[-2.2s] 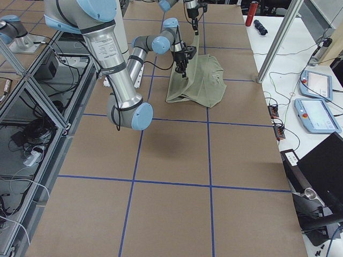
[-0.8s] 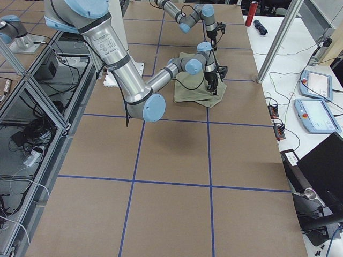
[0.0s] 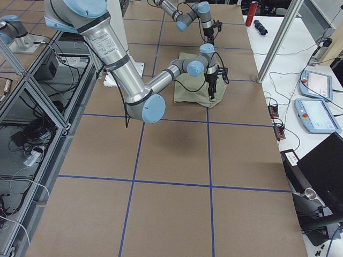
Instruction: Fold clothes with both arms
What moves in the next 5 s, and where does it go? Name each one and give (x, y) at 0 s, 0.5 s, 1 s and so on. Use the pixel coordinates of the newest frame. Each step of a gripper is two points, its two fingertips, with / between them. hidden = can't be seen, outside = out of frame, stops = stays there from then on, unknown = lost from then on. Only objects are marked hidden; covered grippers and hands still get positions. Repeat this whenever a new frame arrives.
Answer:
olive green shirt: (199, 80) (199, 80) (199, 80) (199, 80) (199, 79) (199, 76) (199, 74) (207, 70) (214, 66) (217, 64) (217, 64)
robot's left gripper: (212, 48)/(211, 52) (194, 45)/(192, 49) (185, 51)/(183, 55) (184, 53)/(183, 57) (183, 56)/(183, 56) (183, 54)/(183, 54) (200, 45)/(199, 45) (224, 41)/(223, 41) (235, 39)/(234, 40) (227, 35)/(224, 41) (222, 35)/(219, 41)
robot's right gripper: (214, 93)/(213, 99) (213, 90)/(211, 99) (213, 90)/(211, 99) (213, 90)/(211, 99) (213, 90)/(211, 99) (213, 90)/(211, 99) (212, 90)/(211, 99) (211, 89)/(210, 98) (210, 88)/(208, 97) (209, 81)/(207, 90) (205, 79)/(203, 86)

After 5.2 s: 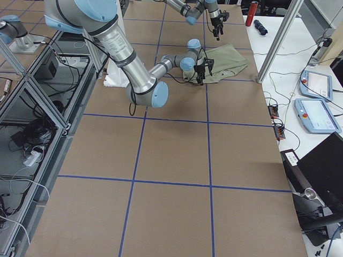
olive green shirt: (217, 64) (217, 64) (216, 65) (212, 67) (201, 73) (196, 76) stops
robot's left gripper: (222, 36)/(218, 41) (221, 37)/(217, 42) (221, 37)/(217, 43) (221, 37)/(217, 43) (220, 37)/(217, 43) (220, 38)/(217, 43) (220, 38)/(216, 43) (215, 38)/(211, 42) stops
robot's right gripper: (204, 80)/(202, 85) (202, 80)/(201, 85) (201, 82)/(201, 83) (190, 83)/(190, 83) (172, 85)/(172, 85) (167, 85)/(167, 86) (177, 78)/(175, 85) (183, 78)/(184, 84) (183, 80)/(184, 85) stops

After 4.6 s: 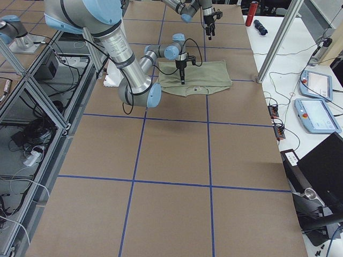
robot's right gripper: (183, 82)/(183, 84) (183, 81)/(183, 83) (182, 80)/(183, 83) (182, 81)/(182, 84) (181, 81)/(181, 84) (180, 82)/(181, 84) (180, 84)/(180, 84) (179, 86)/(179, 86) (179, 92)/(179, 92) (178, 82)/(179, 88) (187, 77)/(188, 84)

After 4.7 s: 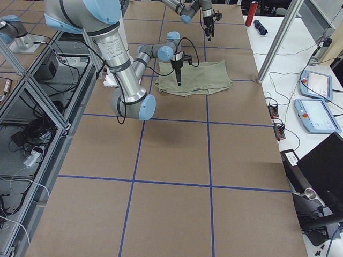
robot's left gripper: (213, 38)/(209, 42) (213, 38)/(209, 42) (213, 38)/(209, 42) (213, 38)/(209, 42) (213, 38)/(209, 42) (212, 38)/(209, 42) (193, 43)/(192, 45) (173, 53)/(173, 55) (163, 59)/(165, 61) (161, 61)/(163, 64) (160, 62)/(162, 65)
robot's right gripper: (179, 78)/(180, 85) (196, 77)/(197, 83) (205, 83)/(207, 89) (206, 86)/(209, 92) (208, 93)/(212, 98) (209, 92)/(213, 98) (193, 85)/(192, 94) (175, 80)/(172, 91) (173, 80)/(170, 90) stops

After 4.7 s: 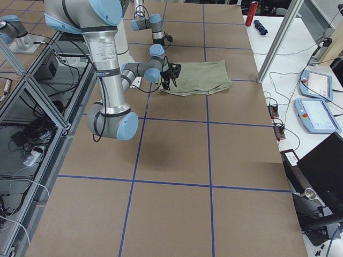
robot's left gripper: (161, 62)/(164, 64) (159, 63)/(161, 66) (159, 64)/(161, 66) (160, 64)/(162, 66) (160, 64)/(162, 66) (160, 66)/(161, 66) (160, 65)/(160, 65) (160, 64)/(160, 64) (160, 64)/(161, 64) (160, 64)/(160, 64) (158, 59)/(158, 59)
robot's right gripper: (173, 80)/(169, 90) (173, 80)/(169, 90) (173, 80)/(169, 90) (173, 80)/(169, 90) (172, 80)/(169, 90) (170, 81)/(166, 91) (166, 83)/(159, 91) (165, 85)/(159, 93) (166, 85)/(161, 91) (164, 88)/(163, 89) (163, 82)/(162, 82)

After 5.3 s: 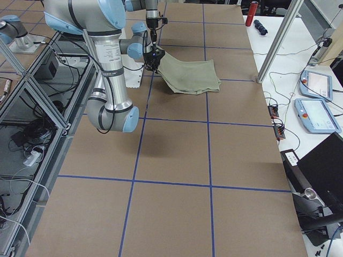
robot's left gripper: (154, 49)/(154, 49) (161, 42)/(161, 42) (186, 48)/(186, 48) (192, 56)/(192, 56) (196, 57)/(196, 57) (198, 55)/(198, 58) (203, 46)/(202, 51) (204, 45)/(202, 50) (204, 45)/(202, 50) (204, 45)/(202, 50) (203, 39)/(201, 44)
robot's right gripper: (158, 73)/(157, 73) (160, 65)/(160, 66) (184, 71)/(184, 72) (199, 80)/(199, 81) (203, 80)/(203, 81) (207, 79)/(205, 82) (207, 70)/(204, 78) (199, 76)/(197, 84) (206, 83)/(204, 90) (220, 89)/(218, 95) (224, 87)/(225, 96)

